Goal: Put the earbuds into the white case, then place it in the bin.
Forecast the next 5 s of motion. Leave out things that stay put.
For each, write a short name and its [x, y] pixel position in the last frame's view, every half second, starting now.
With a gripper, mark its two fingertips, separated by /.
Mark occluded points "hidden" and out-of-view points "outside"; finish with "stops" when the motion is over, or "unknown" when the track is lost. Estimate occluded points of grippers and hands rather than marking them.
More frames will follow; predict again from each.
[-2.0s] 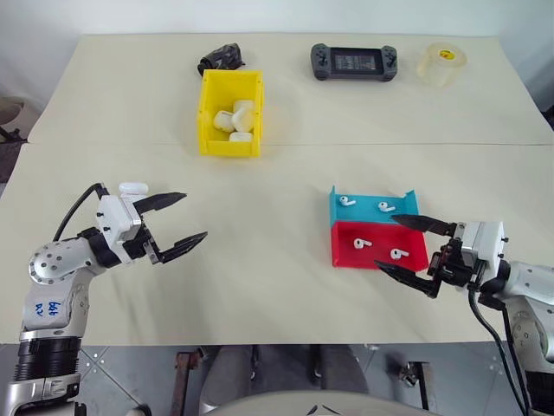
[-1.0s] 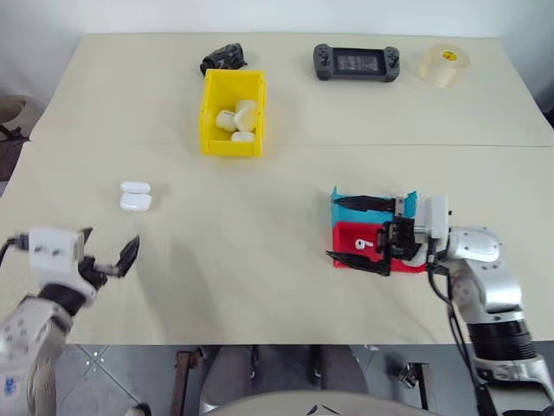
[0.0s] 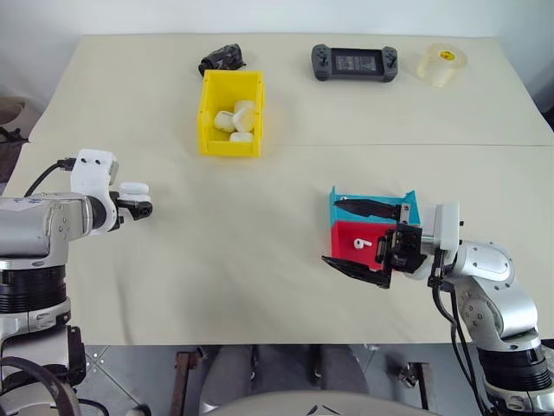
white earbud charging case: [133, 197] [133, 197] [168, 197] [255, 207] [324, 244] [324, 251] [323, 250] [322, 249] [318, 246] [307, 239] [307, 239]
left gripper: [113, 199]/[149, 208] [116, 202]/[147, 209] [156, 199]/[182, 214] [252, 199]/[267, 233] [323, 228]/[331, 273] [324, 234]/[330, 278] [323, 232]/[329, 276] [322, 230]/[328, 275] [318, 228]/[325, 273] [306, 223]/[314, 265] [307, 222]/[314, 265]
right gripper: [333, 202]/[321, 257] [330, 200]/[318, 255] [349, 201]/[336, 253] [406, 207]/[389, 257] [467, 237]/[445, 283] [425, 238]/[411, 278] [407, 243]/[399, 270] [394, 248]/[393, 265] [388, 248]/[389, 265] [366, 237]/[366, 253] [365, 238]/[363, 255]

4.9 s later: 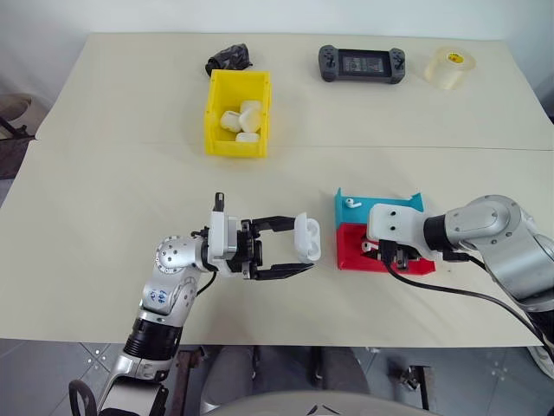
white earbud charging case: [307, 238] [307, 239] [309, 240] [310, 221] [312, 203] [314, 195] [311, 196] [301, 201] [305, 212] [313, 214] [316, 212]
white earbud: [369, 246] [370, 247] [368, 246] [354, 204] [340, 161] [328, 167] [327, 173] [316, 179] [313, 194] [322, 199] [327, 196]
left gripper: [306, 222]/[314, 265] [307, 224]/[315, 266] [308, 224]/[316, 268] [309, 208]/[320, 250] [309, 193]/[325, 233] [312, 186]/[328, 227] [309, 188]/[325, 228] [300, 192]/[318, 231] [304, 203]/[318, 242] [312, 205]/[324, 244] [314, 202]/[326, 242]
right gripper: [364, 237]/[363, 255] [367, 242]/[364, 254] [366, 243]/[364, 251] [353, 197]/[346, 209] [340, 152]/[329, 167] [329, 157]/[317, 171] [328, 163]/[316, 177] [316, 168]/[306, 184] [313, 184]/[306, 200] [321, 188]/[313, 205] [326, 185]/[318, 202]

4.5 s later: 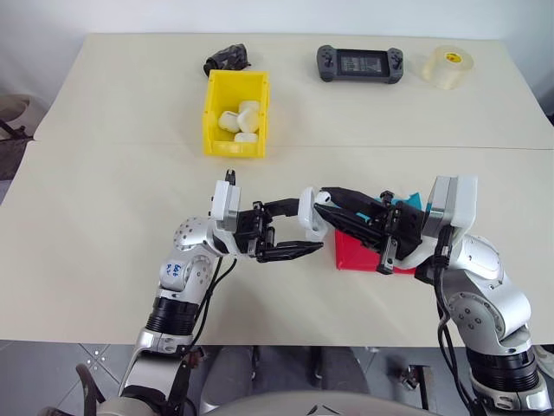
white earbud charging case: [313, 214] [316, 212] [319, 210] [321, 208] [318, 205] [316, 202] [309, 207] [300, 216] [295, 224] [303, 225] [310, 226]
white earbud: [322, 199] [327, 196] [332, 193] [336, 191] [330, 186] [325, 182] [317, 190] [306, 203] [300, 213] [309, 215] [315, 216]
left gripper: [312, 205]/[324, 244] [314, 202]/[326, 242] [317, 200]/[328, 240] [319, 198]/[330, 238] [317, 196]/[327, 236] [314, 194]/[325, 234] [307, 198]/[319, 238] [298, 205]/[311, 246] [293, 211]/[307, 252] [301, 213]/[316, 254] [307, 214]/[323, 256]
right gripper: [321, 188]/[313, 205] [326, 185]/[318, 202] [330, 182]/[323, 199] [334, 180]/[327, 196] [329, 176]/[322, 192] [325, 172]/[317, 187] [352, 176]/[341, 198] [400, 184]/[384, 216] [435, 179]/[415, 218] [410, 185]/[400, 219] [387, 194]/[387, 217]

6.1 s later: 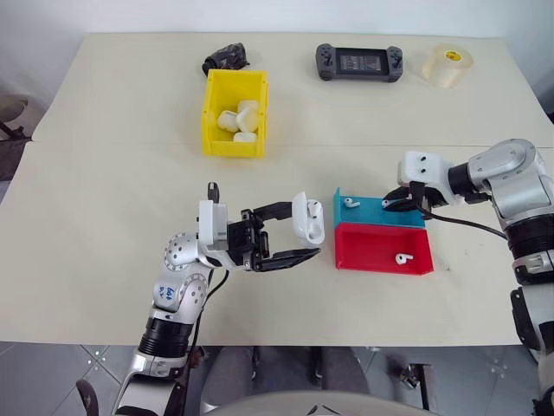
white earbud charging case: [308, 220] [303, 185] [314, 183] [317, 179] [317, 178] [311, 197] [306, 225] [298, 189] [225, 59] [224, 133] [222, 134]
white earbud: [313, 210] [308, 175] [319, 173] [322, 169] [322, 168] hidden hidden hidden hidden hidden hidden
white earbud: [388, 204] [377, 148] [345, 141] [333, 165] [326, 186] hidden hidden hidden hidden hidden hidden
left gripper: [306, 207]/[321, 250] [299, 177]/[319, 213] [311, 176]/[328, 212] [312, 172]/[329, 211] [312, 172]/[328, 211] [308, 185]/[318, 222] [305, 208]/[306, 244] [292, 178]/[302, 209] [214, 60]/[242, 74] [229, 77]/[262, 96] [203, 189]/[221, 228]
right gripper: [383, 198]/[383, 209] [377, 140]/[370, 154] [348, 133]/[339, 142] [335, 155]/[325, 170] [328, 172]/[316, 194] [321, 188]/[311, 206] [293, 207]/[292, 212] [334, 216]/[331, 221] [397, 190]/[370, 217] [392, 179]/[359, 210] [395, 192]/[369, 231]

